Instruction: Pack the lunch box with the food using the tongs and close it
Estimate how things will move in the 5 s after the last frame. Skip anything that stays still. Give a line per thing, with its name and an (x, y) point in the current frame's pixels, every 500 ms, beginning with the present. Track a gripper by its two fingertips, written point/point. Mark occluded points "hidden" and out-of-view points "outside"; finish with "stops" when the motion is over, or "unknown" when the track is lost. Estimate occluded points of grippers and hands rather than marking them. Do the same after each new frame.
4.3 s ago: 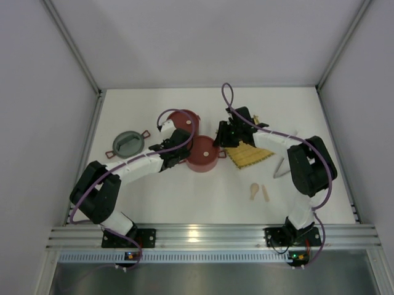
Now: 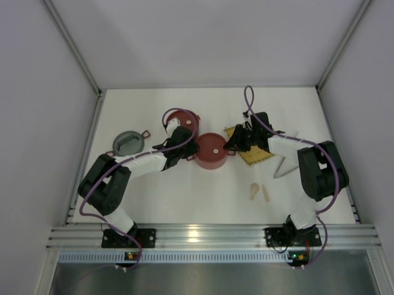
red lidded container with side handles: (211, 151) (211, 152) (211, 153) (211, 154) (211, 155) (211, 156) (211, 157) (211, 158) stops
robot's left gripper: (191, 154)/(198, 151) (193, 154)/(199, 151) (192, 159)/(198, 155) (191, 163)/(196, 161) (190, 165)/(196, 162) (191, 167)/(199, 163) (194, 167)/(199, 163) (194, 166)/(200, 162) (192, 163)/(196, 161) stops
robot's right gripper: (226, 148)/(229, 149) (227, 147)/(230, 148) (225, 147)/(229, 148) (224, 149)/(228, 150) (225, 150)/(228, 151) (225, 150)/(228, 151) (225, 151)/(229, 151) (226, 151)/(230, 152) (228, 154)/(231, 154) stops

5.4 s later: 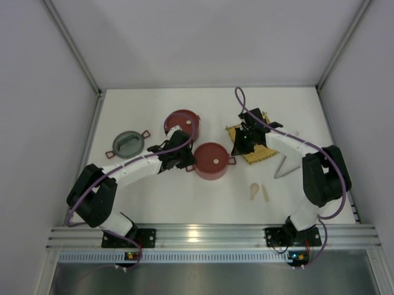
red lidded container with side handles: (211, 161) (212, 160) (214, 158) (214, 157) (215, 155) (217, 154) (219, 153) (218, 153) (218, 153) (217, 155) (217, 159)
robot's left gripper: (190, 164)/(194, 162) (192, 163)/(196, 161) (193, 162)/(197, 160) (194, 161)/(198, 159) (195, 159)/(199, 157) (195, 158)/(199, 157) (199, 155)/(202, 153) (200, 154)/(203, 152) (200, 153)/(203, 151) (197, 157)/(201, 155) (195, 160)/(199, 159)
robot's right gripper: (232, 154)/(233, 154) (239, 160)/(244, 161) (231, 155)/(236, 157) (228, 155)/(231, 158) (231, 151)/(233, 153) (231, 150)/(233, 151) (235, 149)/(236, 151) (235, 149)/(236, 151) (235, 148)/(236, 150) (234, 150)/(235, 152) (237, 145)/(237, 145)

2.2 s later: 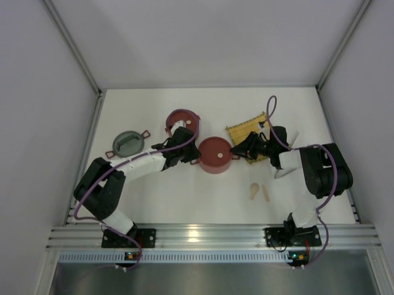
robot's right gripper: (231, 150)/(233, 152) (233, 149)/(234, 151) (235, 149)/(236, 151) (235, 148)/(236, 150) (234, 149)/(236, 151) (234, 149)/(235, 151) (238, 144)/(238, 144) (238, 145)/(240, 147) (239, 147)/(243, 149) (234, 159)/(240, 161) (230, 158)/(233, 159)

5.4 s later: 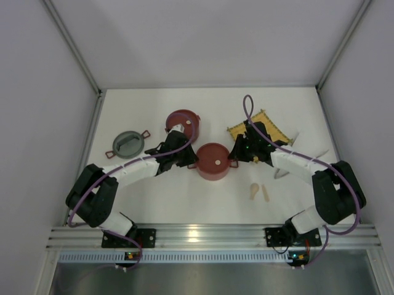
robot's left gripper: (192, 161)/(197, 160) (193, 160)/(200, 157) (193, 160)/(201, 157) (193, 160)/(200, 157) (190, 162)/(196, 160) (189, 163)/(194, 161) (185, 168)/(195, 165) (190, 168)/(195, 166) stops

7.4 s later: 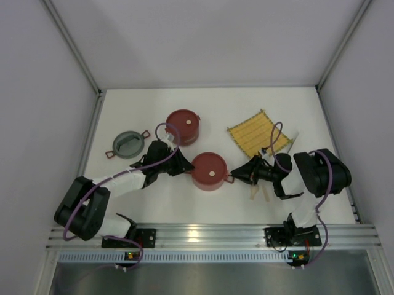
robot's right gripper: (231, 171)/(232, 173) (231, 169)/(231, 171) (233, 165)/(233, 166) (232, 168)/(233, 170) (231, 169)/(233, 171) (232, 165)/(233, 167) (232, 166)/(233, 168) (231, 166)/(232, 168) (232, 163)/(233, 165) (232, 161)/(233, 164) (233, 159)/(233, 162)

